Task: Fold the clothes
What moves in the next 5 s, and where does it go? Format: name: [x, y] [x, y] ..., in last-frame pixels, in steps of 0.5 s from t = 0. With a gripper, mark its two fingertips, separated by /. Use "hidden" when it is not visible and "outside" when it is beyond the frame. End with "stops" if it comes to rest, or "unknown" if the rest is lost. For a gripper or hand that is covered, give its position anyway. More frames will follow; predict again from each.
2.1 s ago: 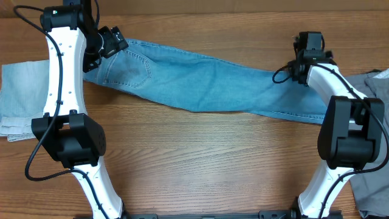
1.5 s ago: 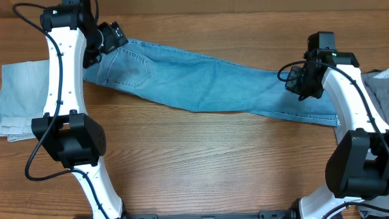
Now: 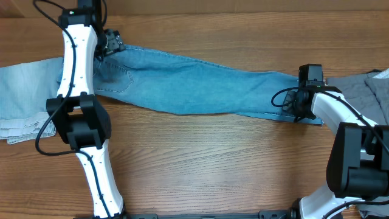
robot's left gripper: [95, 59]/[118, 50] [95, 47]/[110, 32] [104, 50]/[104, 49] [96, 49]/[102, 45] [75, 29]/[94, 17] [100, 65]/[122, 54] [104, 72]/[126, 62] stops
robot's right gripper: [297, 109]/[297, 109] [288, 102]/[288, 102] [283, 102]/[283, 102] [286, 104]/[286, 104] [291, 103]/[292, 103] [317, 98]/[330, 109] [311, 107]/[325, 120] [310, 99]/[320, 111] [312, 95]/[313, 97] [307, 98]/[326, 114] [309, 98]/[320, 117]

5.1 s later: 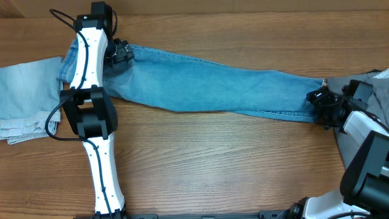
blue jeans: [183, 82] [183, 82] [192, 83] [191, 82] [180, 79] [169, 77] [166, 77] stops
robot's left gripper: [103, 70]/[127, 60] [103, 70]/[127, 60] [107, 49]/[129, 40] [122, 60]/[122, 60] [113, 45]/[116, 44] [101, 49]/[104, 48] [100, 50]/[106, 47] [122, 47]/[130, 42] [158, 79]/[170, 73] [152, 87]/[170, 79] [165, 86]/[181, 80]
robot's right gripper: [309, 95]/[318, 114] [310, 101]/[311, 102] [326, 105]/[326, 105] [332, 80]/[332, 80] [250, 68]/[250, 68] [205, 64]/[205, 64] [171, 85]/[174, 84] [198, 72]/[224, 71] [242, 79]/[268, 84] stops

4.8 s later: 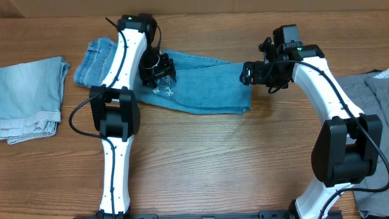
blue jeans: [163, 77] [163, 77] [163, 77] [163, 77] [163, 77] [163, 77] [163, 77] [161, 78] [158, 78] [169, 79] [221, 83]
robot's left gripper: [160, 87]/[177, 80] [174, 83]/[174, 83] [171, 60]/[173, 59] [174, 62]/[177, 61] [183, 77]/[184, 77] [181, 71]/[185, 71] [177, 70]/[187, 69] [177, 69]/[187, 68] [177, 68]/[187, 67] [177, 55]/[186, 54] [160, 48]/[171, 46]
robot's right gripper: [242, 79]/[268, 83] [242, 79]/[268, 83] [242, 79]/[268, 83] [248, 83]/[258, 84] [245, 93]/[245, 93] [241, 84]/[257, 87] [245, 86]/[265, 90] [230, 88]/[240, 91] [224, 89]/[229, 91] [245, 93]/[245, 93] [296, 86]/[296, 87]

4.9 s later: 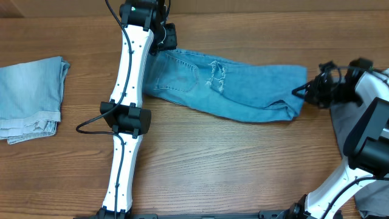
blue jeans: [224, 86] [208, 74] [189, 72] [179, 72] [173, 72] [173, 72] [174, 73] stops
robot's left gripper: [163, 48]/[173, 46] [141, 47]/[151, 44] [118, 51]/[128, 47] [118, 52]/[129, 47] [124, 41]/[124, 41] [154, 54]/[154, 54] [152, 71]/[152, 71] [143, 75]/[143, 75] [143, 56]/[144, 56] [151, 83]/[152, 83] [148, 83]/[150, 82]
robot's right gripper: [292, 96]/[292, 96] [264, 55]/[264, 55] [188, 52]/[188, 52] [145, 67]/[147, 66] [161, 61]/[180, 56] [192, 73]/[192, 73] [192, 89]/[192, 89] [196, 98]/[196, 98] [199, 95]/[199, 95] [211, 99]/[211, 99] [207, 112]/[207, 112]

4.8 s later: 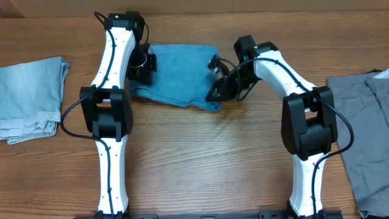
blue jeans: [175, 75] [174, 75] [173, 75] [174, 75] [174, 75] [174, 76] [173, 77] [170, 78] stops
robot's left gripper: [149, 83]/[151, 82] [146, 81]/[146, 81] [141, 43]/[141, 43] [144, 47]/[144, 47] [140, 42]/[140, 42] [147, 74]/[147, 74] [150, 97]/[150, 97] [140, 83]/[140, 83] [133, 57]/[135, 56] [139, 68]/[139, 68] [129, 40]/[136, 36]
robot's right gripper: [208, 101]/[208, 101] [208, 117]/[208, 117] [201, 83]/[201, 82] [209, 48]/[209, 48] [207, 58]/[207, 58] [199, 59]/[199, 59] [194, 69]/[194, 69] [198, 77]/[198, 77] [205, 79]/[205, 79] [197, 106]/[197, 106] [229, 104]/[230, 104]

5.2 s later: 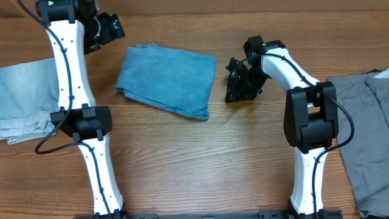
blue jeans: [168, 79] [168, 79] [168, 79] [166, 79] [166, 80] [168, 80] [156, 69] [92, 44] [31, 53] [17, 55] [17, 68]
robot's left gripper: [102, 48]/[125, 35] [109, 62]/[134, 54] [118, 70]/[141, 63] [124, 71]/[145, 64] [135, 71]/[146, 68] [143, 66]/[144, 65] [142, 50]/[143, 50] [55, 20]/[56, 18] outside outside outside
robot's right gripper: [229, 102]/[238, 101] [216, 72]/[216, 72] [195, 66]/[195, 66] [191, 76]/[191, 76] [189, 77]/[189, 77] [187, 77]/[189, 77] [218, 45]/[228, 48] [230, 66]/[242, 68] [237, 78]/[264, 79] stops

